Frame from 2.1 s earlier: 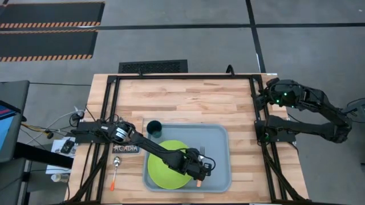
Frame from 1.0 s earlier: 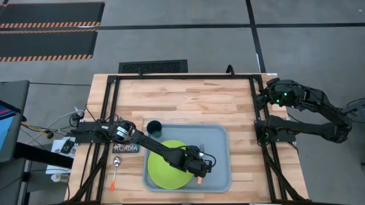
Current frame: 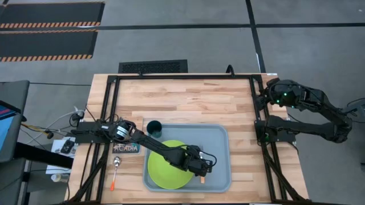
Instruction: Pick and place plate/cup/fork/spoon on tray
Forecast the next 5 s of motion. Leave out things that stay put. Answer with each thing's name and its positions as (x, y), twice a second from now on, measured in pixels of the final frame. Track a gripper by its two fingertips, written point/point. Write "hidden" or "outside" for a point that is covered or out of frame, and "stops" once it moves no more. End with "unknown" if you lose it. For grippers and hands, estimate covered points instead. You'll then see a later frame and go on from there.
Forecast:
robot's left gripper: (200, 164)/(204, 165) (202, 165)/(206, 167) (179, 169)/(184, 172) (139, 182)/(145, 184) (116, 168)/(122, 169) (115, 167)/(121, 168) (110, 165)/(115, 168) (111, 168)/(116, 171) (108, 159)/(112, 162) (113, 153)/(115, 158) (115, 154)/(115, 160)

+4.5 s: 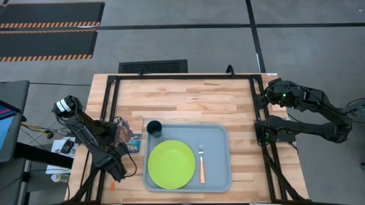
spoon with orange handle: (115, 173) (115, 173) (115, 173) (115, 173) (114, 174) (107, 170) (116, 166) (126, 165) (135, 163) (149, 155) (163, 145)
robot's left gripper: (113, 153)/(115, 158) (115, 154)/(115, 160) (116, 155)/(116, 161) (119, 157)/(118, 162) (119, 159)/(119, 159) (121, 158)/(121, 158) (126, 154)/(126, 154) (134, 154)/(134, 154) (138, 150)/(138, 150) (143, 136)/(143, 136) (156, 129)/(156, 129)

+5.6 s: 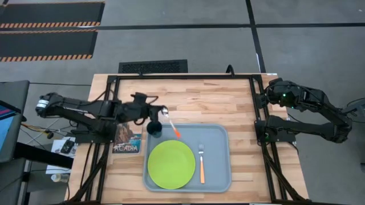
spoon with orange handle: (171, 122) (184, 116) (201, 125) (220, 130) (218, 141) (216, 151) (214, 162) (212, 163) (210, 164) stops
robot's left gripper: (162, 107)/(162, 107) (176, 100)/(176, 100) (195, 110)/(195, 110) (214, 113)/(214, 113) (212, 124)/(212, 124) (213, 142)/(213, 142) (212, 146)/(212, 146) (209, 149)/(209, 149) stops

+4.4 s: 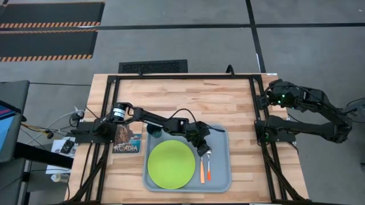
spoon with orange handle: (209, 164) (209, 163) (208, 162) (208, 161) (209, 159) (209, 158) (208, 157) (208, 156) (208, 156) (208, 154) (209, 158)
robot's left gripper: (209, 148)/(209, 148) (209, 147)/(209, 147) (209, 145)/(209, 145) (208, 144)/(208, 144) (208, 144)/(208, 144) (208, 142)/(208, 142) (208, 141)/(208, 141) (208, 140)/(208, 140) (207, 139)/(207, 139) (207, 138)/(207, 138) (209, 142)/(209, 142)

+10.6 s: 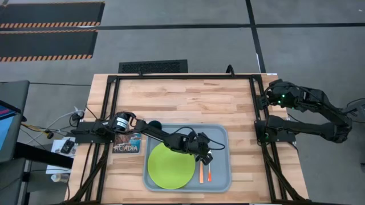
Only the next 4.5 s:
robot's left gripper: (208, 147)/(210, 150) (212, 147)/(214, 150) (210, 145)/(211, 148) (199, 129)/(201, 133) (137, 93)/(139, 96) (135, 115)/(136, 118) (132, 130)/(131, 133) (134, 141)/(132, 145) (136, 136)/(135, 139) (139, 125)/(139, 128)
robot's right gripper: (255, 97)/(264, 93) (255, 97)/(264, 93) (255, 97)/(264, 93) (255, 96)/(264, 92) (247, 96)/(253, 90) (252, 103)/(252, 95) (243, 110)/(242, 102) (232, 123)/(229, 113) (229, 123)/(229, 112) (227, 126)/(227, 115)

